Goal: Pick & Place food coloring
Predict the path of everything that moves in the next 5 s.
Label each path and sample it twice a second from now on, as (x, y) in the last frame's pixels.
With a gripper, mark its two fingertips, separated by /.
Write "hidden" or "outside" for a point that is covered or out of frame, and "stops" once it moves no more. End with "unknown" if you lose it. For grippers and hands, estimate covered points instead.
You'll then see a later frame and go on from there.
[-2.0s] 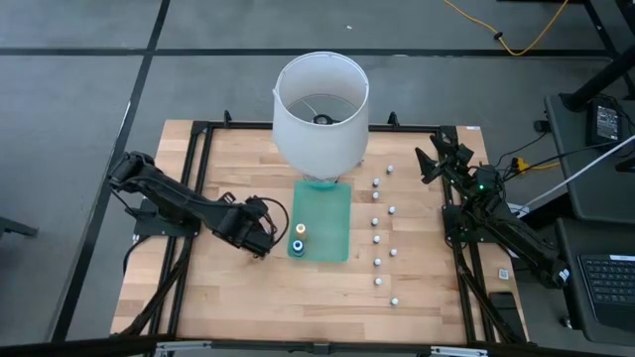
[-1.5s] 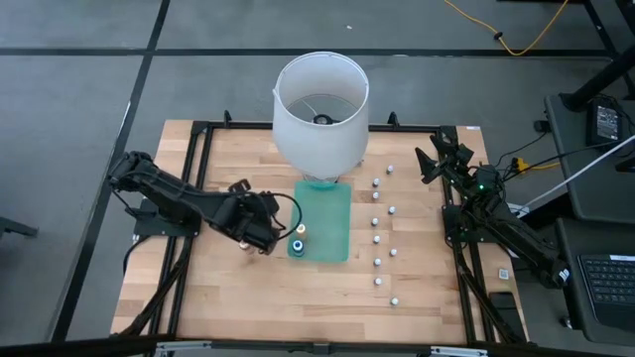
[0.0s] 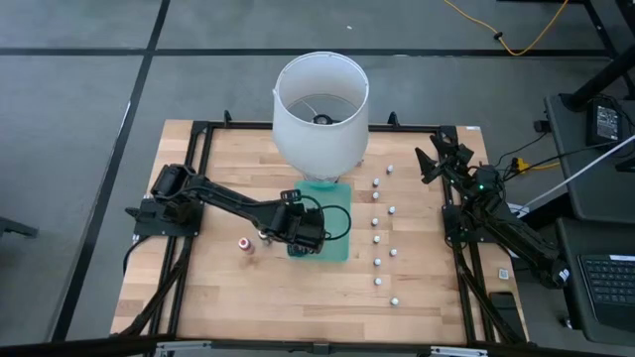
robot's left gripper: (303, 213)/(304, 222) (302, 212)/(303, 223) (296, 198)/(301, 211) (263, 200)/(277, 214) (256, 216)/(270, 229) (258, 223)/(271, 236) (258, 227)/(272, 240) (261, 225)/(273, 239) (264, 230)/(269, 236) (266, 226)/(271, 231) (277, 213)/(282, 219)

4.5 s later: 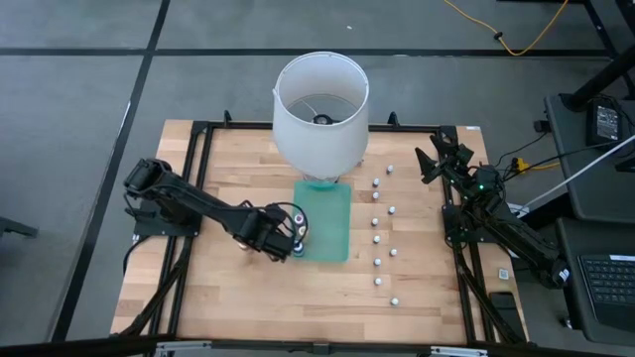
robot's left gripper: (266, 226)/(271, 231) (277, 213)/(282, 219) (284, 198)/(289, 204) (296, 195)/(300, 202) (300, 205)/(303, 212) (299, 207)/(302, 215) (299, 204)/(302, 214) (299, 202)/(302, 212) (282, 196)/(291, 207) (248, 222)/(264, 233) (236, 238)/(252, 248)

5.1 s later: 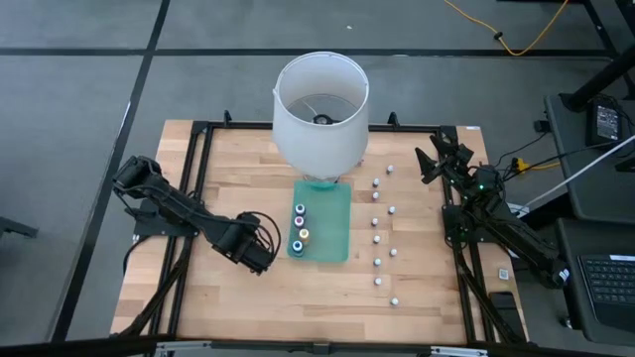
robot's left gripper: (236, 239)/(252, 249) (241, 237)/(254, 248) (244, 241)/(249, 247) (257, 235)/(262, 241) (268, 214)/(273, 221) (277, 200)/(280, 208) (281, 196)/(281, 204) (288, 195)/(285, 202) (300, 196)/(296, 202) stops

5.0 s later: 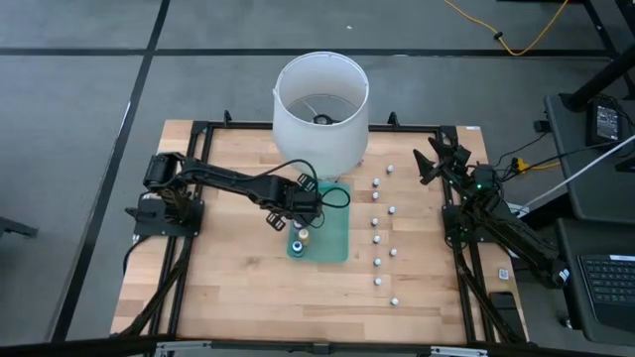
robot's left gripper: (303, 198)/(298, 203) (303, 199)/(298, 206) (302, 196)/(297, 205) (301, 189)/(295, 205) (287, 197)/(285, 223) (256, 201)/(255, 228) (256, 206)/(256, 230) (253, 196)/(253, 220) (253, 196)/(251, 221) (251, 186)/(254, 210) (249, 181)/(254, 204)

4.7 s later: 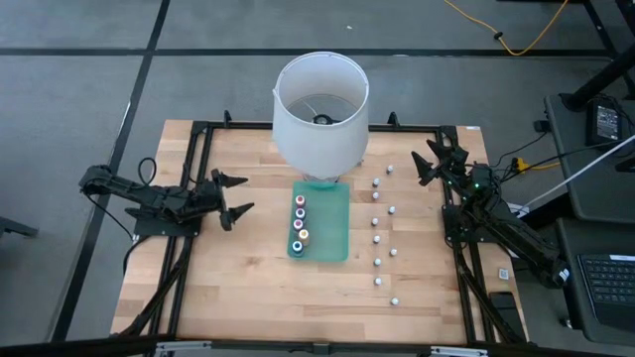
robot's right gripper: (412, 152)/(427, 142) (412, 152)/(427, 142) (413, 152)/(427, 142) (415, 149)/(429, 142) (414, 149)/(427, 143) (431, 126)/(450, 121) (418, 114)/(442, 113) (403, 128)/(427, 126) (389, 144)/(412, 141) (379, 167)/(401, 167) (378, 171)/(399, 169)

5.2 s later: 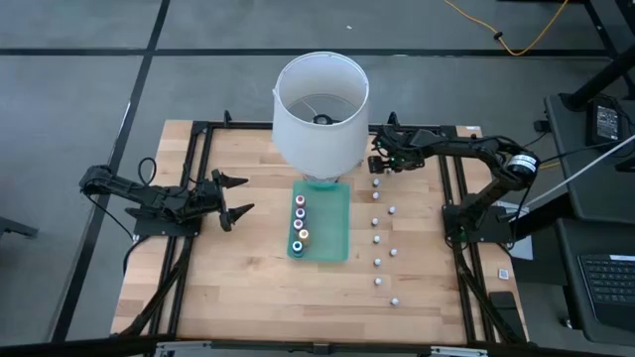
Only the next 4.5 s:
robot's right gripper: (379, 170)/(398, 169) (383, 170)/(395, 169) (386, 169)/(393, 169) (389, 169)/(392, 169) (397, 168)/(401, 167) (405, 181)/(408, 180) (402, 206)/(404, 204) (390, 216)/(392, 214) (361, 220)/(364, 218) (346, 232)/(348, 229)

